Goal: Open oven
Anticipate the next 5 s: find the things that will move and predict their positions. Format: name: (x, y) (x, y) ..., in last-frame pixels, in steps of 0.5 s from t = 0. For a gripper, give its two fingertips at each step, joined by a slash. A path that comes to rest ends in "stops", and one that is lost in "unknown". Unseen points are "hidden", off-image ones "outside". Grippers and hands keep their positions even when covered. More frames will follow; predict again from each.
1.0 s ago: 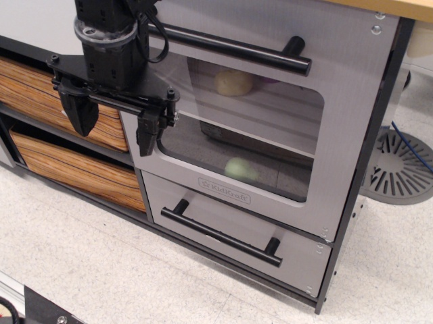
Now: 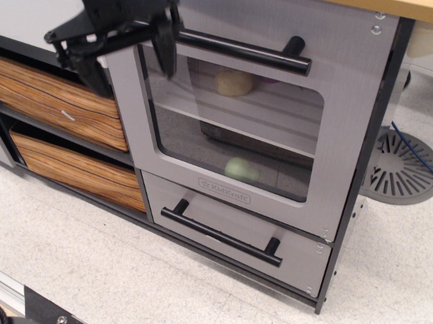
gray oven door with window and black handle: (239, 97) (239, 97) (239, 97) (231, 104) (220, 113) (218, 116) (224, 109) (225, 109) (224, 109) (222, 111) (221, 113)
black robot gripper: (106, 97)/(169, 77) (118, 70)/(170, 39) (127, 64)/(168, 28) (130, 86)/(170, 44) (127, 107)/(170, 62) (110, 98)/(166, 64) (72, 94)/(140, 69) (48, 134)/(111, 129) (8, 130)/(66, 126) (1, 71)/(30, 75) (0, 50)/(41, 49)

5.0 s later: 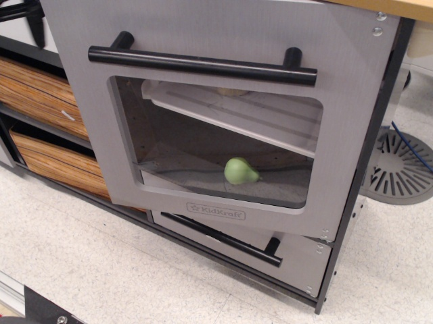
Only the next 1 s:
gray oven door with window and black handle: (221, 113) (213, 122) (206, 130)
black robot gripper: (0, 50)/(41, 49) (41, 60)/(88, 54) (83, 70)/(135, 59)

